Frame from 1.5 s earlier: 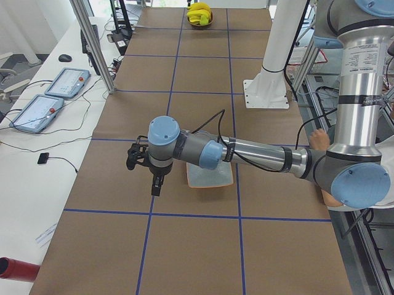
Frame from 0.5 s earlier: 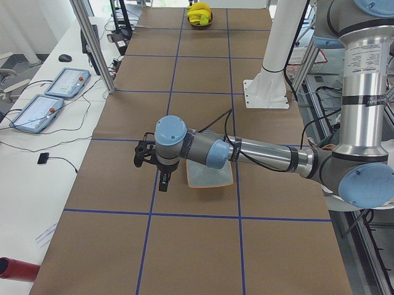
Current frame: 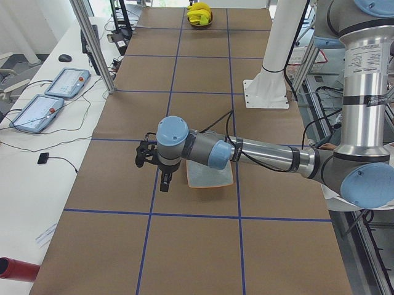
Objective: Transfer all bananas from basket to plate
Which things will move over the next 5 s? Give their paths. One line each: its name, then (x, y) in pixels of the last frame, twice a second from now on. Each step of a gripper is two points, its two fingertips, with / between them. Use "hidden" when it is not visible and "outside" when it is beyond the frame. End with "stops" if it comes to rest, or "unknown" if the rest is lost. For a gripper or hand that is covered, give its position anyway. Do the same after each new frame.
small banana: (197, 6) (197, 6) (197, 6) (197, 6) (196, 6) (195, 6) (195, 6) (195, 6) (191, 7) (184, 9) (177, 11)
robot's left gripper: (165, 188)/(170, 167) (166, 190)/(170, 169) (165, 189)/(170, 168) (166, 190)/(170, 168) (165, 189)/(170, 167) (165, 188)/(170, 166) (166, 186)/(171, 165) (169, 184)/(174, 163) (170, 184)/(175, 163) stops
robot's right gripper: (192, 6)/(191, 2) (193, 6)/(192, 1) (194, 5)/(193, 0) (199, 5)/outside (204, 6)/(203, 1) (206, 7)/(205, 2) stops

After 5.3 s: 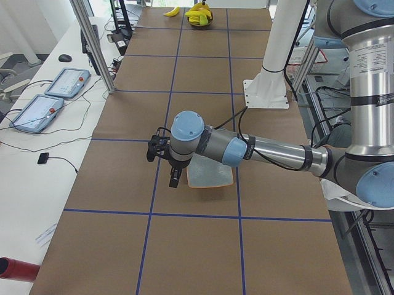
long straight banana: (199, 7) (197, 4) (193, 2) (190, 1) (186, 4) (180, 12) (175, 21) (173, 28) (176, 35) (179, 42) (179, 44)
robot's left gripper: (173, 184)/(178, 163) (173, 184)/(178, 163) (173, 183)/(177, 162) (170, 172)/(173, 151) (161, 158)/(163, 138) (153, 132)/(152, 113) (156, 99)/(153, 81) (162, 81)/(159, 64) (172, 63)/(166, 48) (176, 52)/(169, 37) (177, 51)/(169, 36)
robot's right gripper: (204, 6)/(204, 4) (204, 2)/(204, 1) (203, 1)/outside outside outside (180, 4)/(180, 3) (177, 17)/(177, 16) (181, 29)/(181, 28) (185, 37)/(185, 36) (187, 41)/(187, 40) (188, 41)/(188, 41)

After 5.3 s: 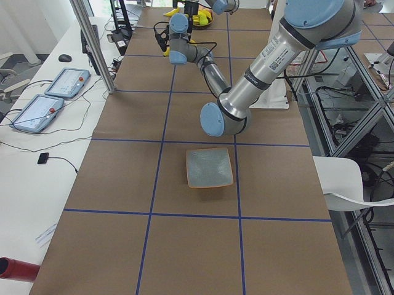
long straight banana: (179, 45) (179, 45) (179, 45) (179, 45) (179, 45) (183, 66) (189, 109) (194, 135) (198, 152) (200, 164) (201, 171)
small banana: (172, 12) (172, 12) (173, 12) (185, 12) (197, 12) stops
robot's left gripper: (178, 51)/(170, 37) (178, 51)/(170, 37) (176, 49)/(171, 40) (176, 48)/(172, 41) (177, 49)/(173, 42) (182, 70)/(178, 64) (187, 112)/(183, 106) (197, 147)/(193, 140) (199, 163)/(195, 157) (200, 170)/(196, 164) (201, 174)/(196, 168)
robot's right gripper: (188, 41)/(188, 41) (187, 40)/(187, 39) (187, 39)/(187, 39) (187, 40)/(187, 40) (187, 35)/(186, 35) (184, 27)/(185, 27) (179, 26)/(181, 25) (176, 26)/(179, 24) stops

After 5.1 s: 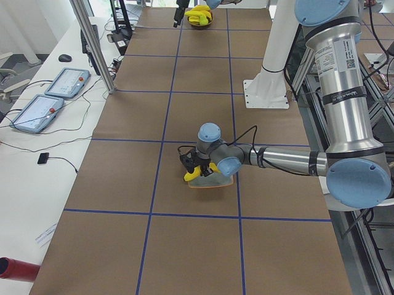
long straight banana: (201, 171) (204, 169) (208, 167) stops
robot's left gripper: (201, 175)/(196, 168) (204, 176)/(196, 162) (196, 163)/(188, 147) (179, 158)/(172, 141) (171, 155)/(164, 138) (168, 152)/(162, 135) (168, 150)/(162, 133) (168, 149)/(162, 132) stops
robot's right gripper: (175, 28)/(178, 25) (176, 26)/(179, 24) (179, 22)/(182, 18) (186, 11)/(187, 5) (194, 5)/outside (201, 4)/outside (205, 7)/(205, 3) (206, 8)/(206, 5) (206, 9)/(206, 6) stops

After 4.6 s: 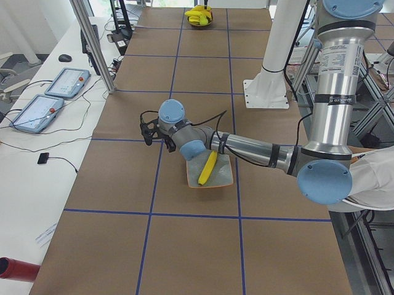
curved banana: (201, 9) (199, 7) (198, 7) hidden hidden hidden (163, 18) (167, 30) (172, 42) hidden hidden
robot's left gripper: (168, 148)/(162, 130) (168, 147)/(162, 129) (168, 147)/(162, 129) (168, 147)/(162, 129) (168, 146)/(162, 128) (160, 135)/(154, 117) (152, 111)/(145, 95) (155, 86)/(147, 71) (161, 67)/(153, 53) (165, 58)/(156, 44) (169, 56)/(160, 43)
robot's right gripper: (206, 10)/(207, 7) (207, 11)/(207, 9) (203, 9)/(203, 7) (201, 6)/(201, 4) outside (182, 0)/outside (172, 19)/(172, 18) (172, 33)/(172, 33) (179, 47)/(180, 47) (182, 51)/(183, 51) (184, 52)/(184, 52)

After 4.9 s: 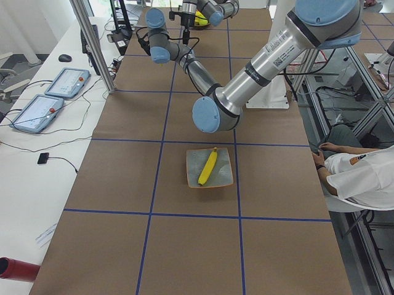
curved banana: hidden hidden hidden hidden hidden (179, 62) (181, 91) (183, 118) (186, 138) (190, 154) (197, 160)
robot's left gripper: (168, 56)/(159, 43) (170, 56)/(161, 43) (171, 55)/(162, 43) (170, 52)/(165, 46) (170, 53)/(165, 47) (172, 66)/(168, 60) (175, 91)/(171, 85) (181, 122)/(177, 115) (183, 137)/(176, 133) (181, 153)/(173, 151) (192, 160)/(184, 159)
robot's right gripper: (184, 52)/(184, 52) (184, 51)/(185, 51) (184, 49)/(185, 50) (185, 49)/(185, 49) (185, 47)/(185, 48) (187, 37)/(187, 39) (183, 35)/(184, 36) stops

